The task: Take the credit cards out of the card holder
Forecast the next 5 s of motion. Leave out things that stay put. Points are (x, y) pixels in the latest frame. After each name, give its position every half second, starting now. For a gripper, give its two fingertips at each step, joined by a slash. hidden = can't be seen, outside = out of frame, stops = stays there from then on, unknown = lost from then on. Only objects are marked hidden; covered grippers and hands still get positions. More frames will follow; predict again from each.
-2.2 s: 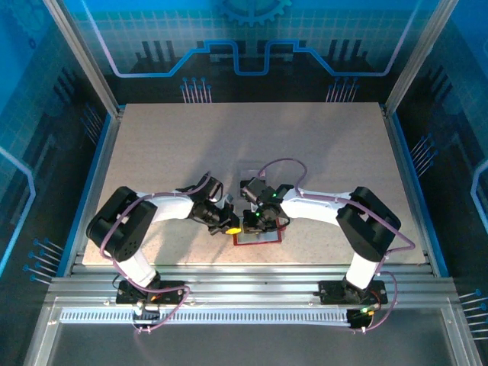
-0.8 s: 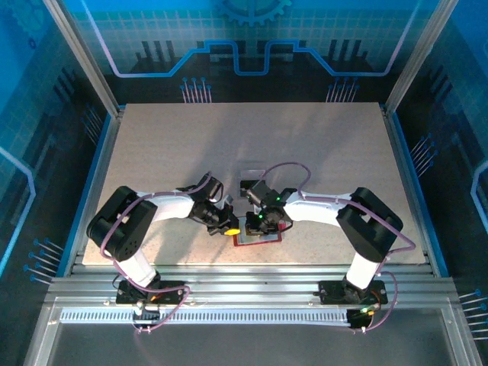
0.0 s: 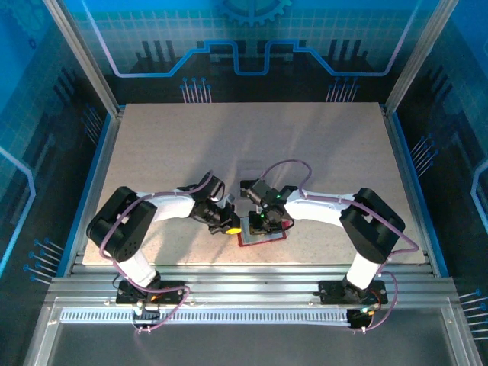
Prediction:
robot's right gripper: (254, 233)/(257, 233) (256, 231)/(259, 231) (252, 232)/(258, 232) (250, 233)/(257, 233) (252, 234)/(261, 234) (247, 234)/(256, 235) (245, 229)/(254, 230) (241, 231)/(249, 232) (248, 231)/(256, 232) stops

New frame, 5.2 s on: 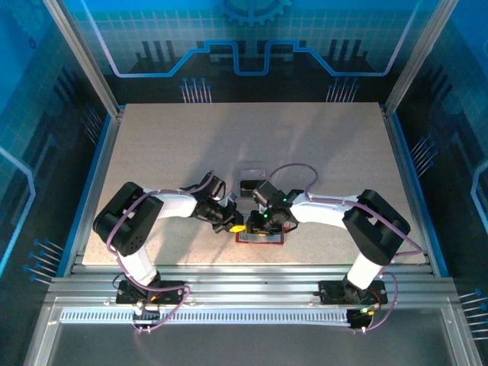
robot's right gripper: (250, 232)/(257, 233) (253, 231)/(262, 231) (252, 233)/(265, 232) (247, 234)/(267, 233) (248, 232)/(267, 229) (245, 240)/(259, 225) (244, 234)/(257, 218) (252, 248)/(264, 231) (250, 250)/(254, 229) (254, 246)/(254, 226) (253, 241)/(254, 222)

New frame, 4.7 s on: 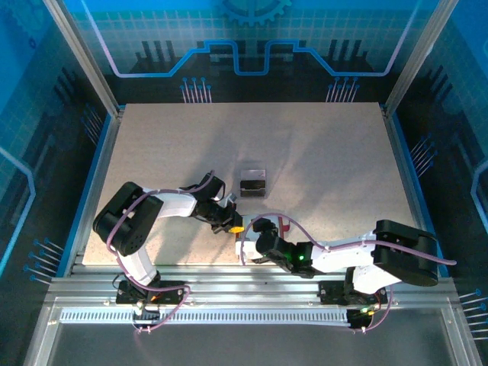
robot's right gripper: (252, 243)/(253, 223) (253, 239)/(255, 220) (256, 234)/(259, 216) (261, 230)/(266, 212) (274, 224)/(282, 207) (268, 210)/(284, 197) (261, 219)/(271, 217) (261, 229)/(263, 229) (263, 230)/(266, 230) (253, 224)/(257, 224) (253, 226)/(256, 227)

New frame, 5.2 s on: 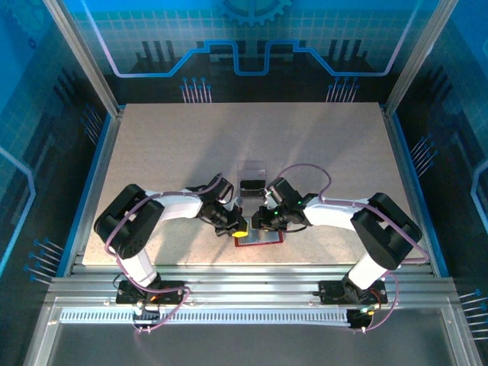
robot's left gripper: (247, 234)/(247, 234) (246, 235)/(246, 235) (245, 235)/(245, 235) (245, 235)/(245, 235) (242, 234)/(242, 234) (242, 228)/(242, 228) (238, 229)/(238, 229) (236, 230)/(236, 230) (236, 230)/(236, 230) (236, 230)/(236, 230) (240, 227)/(240, 227)

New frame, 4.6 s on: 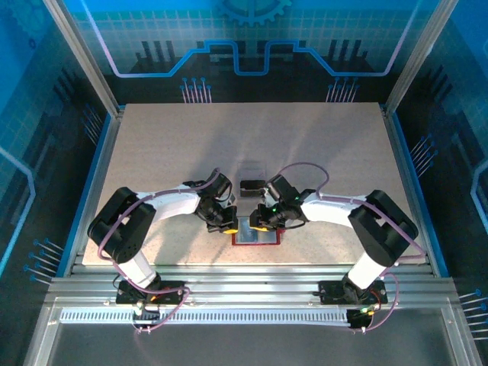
blue credit card: (248, 230) (248, 230) (248, 230) (248, 230) (248, 230) (248, 230) (248, 230) (248, 229) (250, 229) (258, 226) (261, 219)
robot's right gripper: (251, 226)/(256, 227) (253, 224)/(258, 225) (252, 227)/(257, 229) (252, 227)/(258, 229) (252, 227)/(258, 229) (252, 227)/(257, 229) (252, 227)/(256, 229) (254, 228)/(256, 228) (256, 226)/(257, 226) (265, 226)/(265, 226) (268, 225)/(268, 226)

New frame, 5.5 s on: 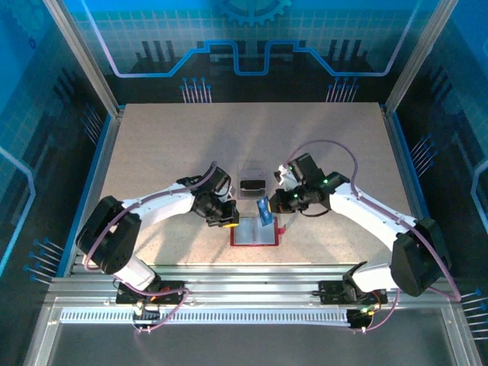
blue credit card: (265, 211) (263, 185) (256, 166) stops
robot's left gripper: (236, 224)/(237, 224) (216, 220)/(218, 220) (209, 226)/(211, 225) (206, 231)/(208, 231) (206, 231)/(208, 230) (205, 233)/(207, 232) (208, 231)/(210, 230) (222, 222)/(224, 221) (230, 221)/(231, 221) (230, 226)/(231, 226) (233, 230)/(233, 230)
robot's right gripper: (270, 209)/(270, 209) (270, 182)/(270, 182) (259, 163)/(259, 163) (252, 160)/(252, 160) (254, 166)/(254, 165) (251, 159)/(251, 156) (251, 159)/(253, 153) (253, 179)/(257, 176) (247, 209)/(249, 209) (240, 219)/(243, 220) (243, 228)/(246, 228)

